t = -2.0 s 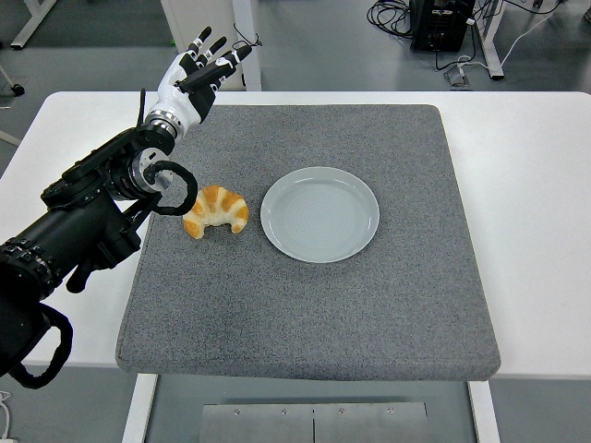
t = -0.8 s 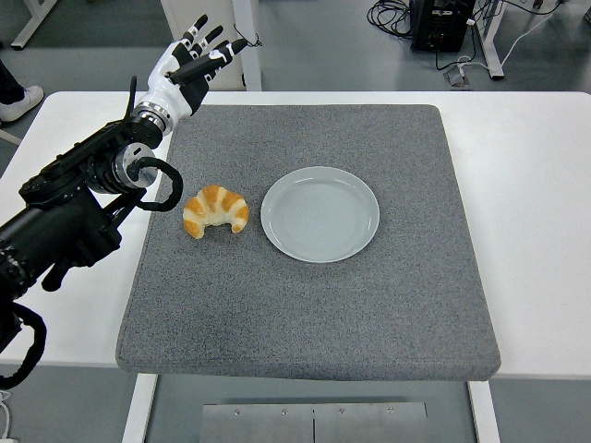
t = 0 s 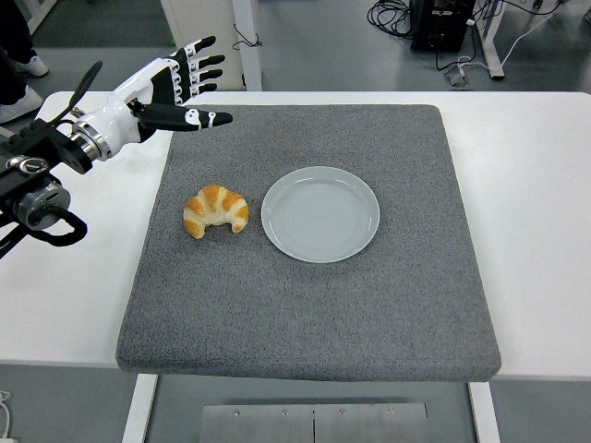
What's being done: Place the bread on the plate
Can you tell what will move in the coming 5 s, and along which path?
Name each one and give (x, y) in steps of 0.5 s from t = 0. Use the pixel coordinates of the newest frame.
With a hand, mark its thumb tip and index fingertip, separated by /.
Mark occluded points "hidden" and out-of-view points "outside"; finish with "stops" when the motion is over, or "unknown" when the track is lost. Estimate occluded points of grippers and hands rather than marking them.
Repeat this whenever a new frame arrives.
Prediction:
croissant bread: (216, 209) (216, 209) (216, 209) (216, 209) (216, 209) (216, 209) (215, 203) (205, 155) (196, 97) (202, 53) (272, 61)
white and black robot hand: (231, 118)/(214, 39) (202, 191)/(215, 101) (189, 228)/(213, 149) (206, 227)/(227, 149) (217, 227)/(236, 149) (223, 230)/(241, 155) (227, 220)/(241, 180) (218, 172)/(233, 140) (210, 117)/(227, 83) (217, 75)/(236, 38) (283, 84)/(310, 49)

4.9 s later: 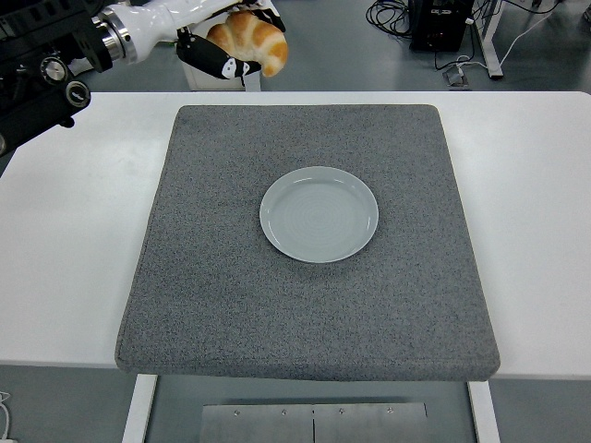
croissant bread: (248, 43) (342, 113) (337, 170) (322, 200) (320, 221) (320, 220) stops
white and black robot hand: (260, 66)/(284, 30) (349, 136)/(383, 105) (342, 189)/(374, 166) (327, 216)/(356, 195) (323, 236)/(351, 216) (325, 234)/(352, 213) (310, 237)/(367, 171) (273, 114)/(283, 64) (227, 20)/(199, 0) (204, 24)/(160, 0) (243, 56)/(199, 16)

